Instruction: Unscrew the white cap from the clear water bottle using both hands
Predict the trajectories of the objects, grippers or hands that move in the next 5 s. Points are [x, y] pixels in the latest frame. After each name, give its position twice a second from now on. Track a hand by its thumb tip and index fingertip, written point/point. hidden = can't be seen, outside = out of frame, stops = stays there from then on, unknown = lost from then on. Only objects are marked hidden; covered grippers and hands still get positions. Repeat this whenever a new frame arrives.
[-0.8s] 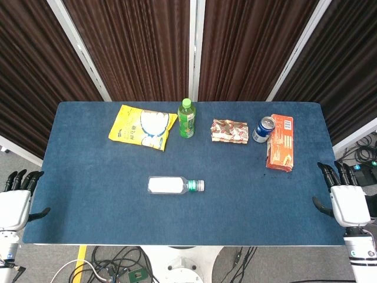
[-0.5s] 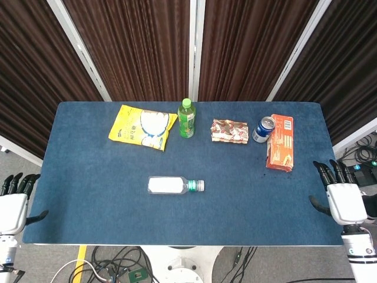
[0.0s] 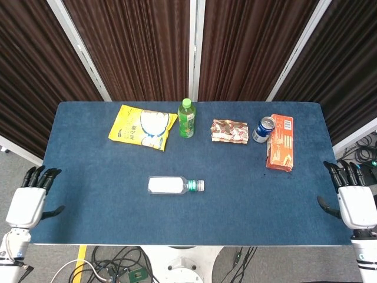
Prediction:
clear water bottle: [173, 185] [173, 185] [173, 185] [174, 185] [176, 185] [185, 181] [190, 179] stops
white bottle cap: [201, 186] [201, 186] [201, 185] [201, 186] [204, 184] [216, 179] [221, 177] [224, 177] stops
left robot hand: [64, 207]/[61, 170] [123, 198]/[133, 166] [148, 200]/[160, 172] [156, 197]/[166, 173] [161, 196]/[168, 175] [171, 192]/[177, 171] [176, 190]/[181, 169] [178, 190]/[183, 169] stops
right robot hand: [318, 197]/[324, 162] [318, 195]/[323, 160] [318, 196]/[323, 161] [319, 196]/[324, 161] [306, 187]/[305, 156] [255, 193]/[246, 164] [240, 194]/[229, 167] [235, 196]/[223, 169] stops

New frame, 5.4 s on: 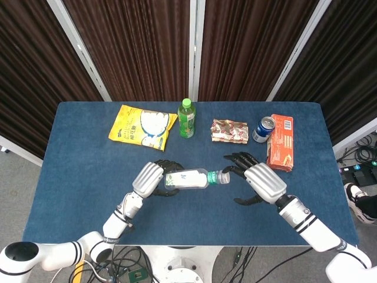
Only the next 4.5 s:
clear water bottle: [193, 179] [194, 178] [195, 178] [195, 178] [193, 178] [178, 176] [155, 174] stops
white bottle cap: [224, 177] [225, 175] [226, 174] [226, 174] [229, 173] [237, 174] [237, 181] [222, 187] [211, 194] [211, 195]
left robot hand: [179, 190]/[183, 169] [180, 190]/[184, 169] [181, 190]/[185, 168] [181, 190]/[185, 169] [179, 190]/[183, 169] [164, 188]/[168, 167] [140, 184]/[145, 160] [121, 179]/[123, 151] [78, 184]/[75, 154] [48, 196]/[41, 165]
right robot hand: [234, 199]/[223, 172] [233, 193]/[223, 166] [233, 185]/[225, 162] [230, 182]/[222, 165] [231, 180]/[225, 165] [239, 181]/[233, 167] [239, 188]/[233, 174] [237, 185]/[227, 168] [271, 182]/[265, 155] [312, 186]/[315, 154]

